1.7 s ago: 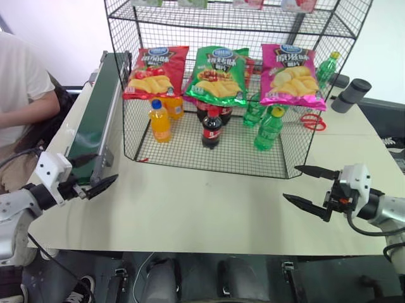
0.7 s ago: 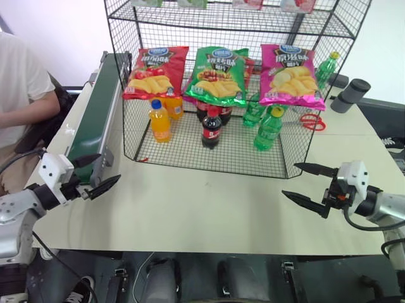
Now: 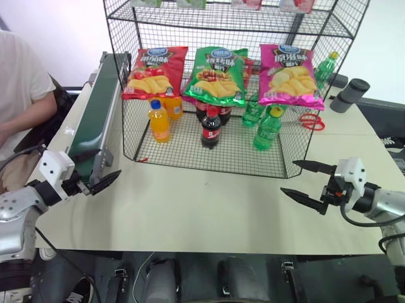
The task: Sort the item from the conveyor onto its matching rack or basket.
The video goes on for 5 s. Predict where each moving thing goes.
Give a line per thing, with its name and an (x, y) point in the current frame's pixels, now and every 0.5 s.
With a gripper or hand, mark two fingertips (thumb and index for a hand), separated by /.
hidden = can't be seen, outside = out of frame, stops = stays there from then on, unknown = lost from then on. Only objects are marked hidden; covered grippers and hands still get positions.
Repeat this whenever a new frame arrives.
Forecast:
green chip bag: (218, 76) (218, 76) (213, 78) (137, 78) (59, 55) (108, 43) (116, 72) (112, 76) (107, 86) (102, 96) (97, 108)
left gripper: (101, 150)/(121, 170) (101, 149)/(122, 170) (103, 150)/(123, 170) (105, 151)/(126, 170) (105, 151)/(126, 169) (104, 153)/(125, 169) (103, 154)/(124, 171) (103, 155)/(124, 172) (81, 165)/(105, 184) (54, 178)/(81, 199) (37, 184)/(63, 205)
right gripper: (292, 162)/(280, 187) (292, 162)/(279, 188) (291, 163)/(279, 189) (289, 163)/(278, 189) (284, 162)/(274, 188) (280, 159)/(270, 186) (277, 159)/(268, 186) (276, 161)/(267, 187) (252, 161)/(244, 189) (222, 160)/(217, 190) (208, 163)/(205, 193)
hand on the right: outside outside (205, 62)/(210, 52) (124, 55)/(134, 46) (38, 32)/(51, 24) (102, 42)/(103, 33) (124, 79)/(128, 68) (126, 78)/(131, 69) outside outside outside
hand on the left: outside outside (15, 155)/(21, 156) (9, 158)/(16, 159) (1, 162)/(8, 165) (0, 167)/(4, 168) outside outside outside outside outside

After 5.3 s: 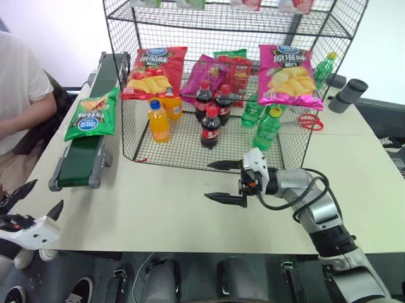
green chip bag: (93, 117) (81, 135) (77, 152) (74, 169) (96, 166) (132, 158) (171, 153) (190, 156) (200, 169) (207, 160) (215, 124)
left gripper: (37, 179)/(63, 199) (51, 174)/(74, 195) (50, 174)/(73, 194) (56, 172)/(72, 193) (85, 171)/(88, 184) (121, 167)/(120, 175) (161, 163)/(157, 167) (173, 164)/(169, 166) (180, 174)/(176, 175) (172, 174)/(167, 170) (159, 165)/(150, 153)
right gripper: (207, 165)/(204, 194) (209, 167)/(205, 196) (209, 166)/(205, 195) (209, 166)/(205, 194) (218, 167)/(214, 195) (230, 170)/(229, 198) (244, 169)/(246, 195) (242, 166)/(247, 188) (235, 183)/(234, 201) (230, 179)/(228, 185) (237, 141)/(235, 142)

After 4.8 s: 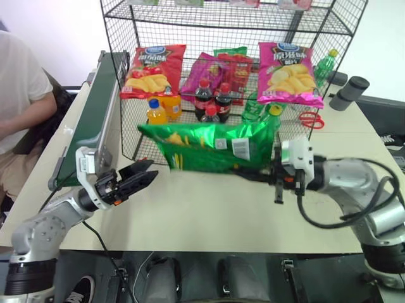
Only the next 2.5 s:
green chip bag: (212, 146) (219, 90) (229, 65) (228, 65) (219, 68) (213, 71)
left gripper: (158, 171)/(154, 160) (160, 155)/(145, 143) (170, 153)/(150, 140) (176, 157)/(156, 144) stops
right gripper: (232, 165)/(229, 170) (245, 104)/(244, 100) (252, 80)/(253, 73) (242, 79)/(258, 61) (228, 84)/(246, 60) (216, 92)/(227, 69)

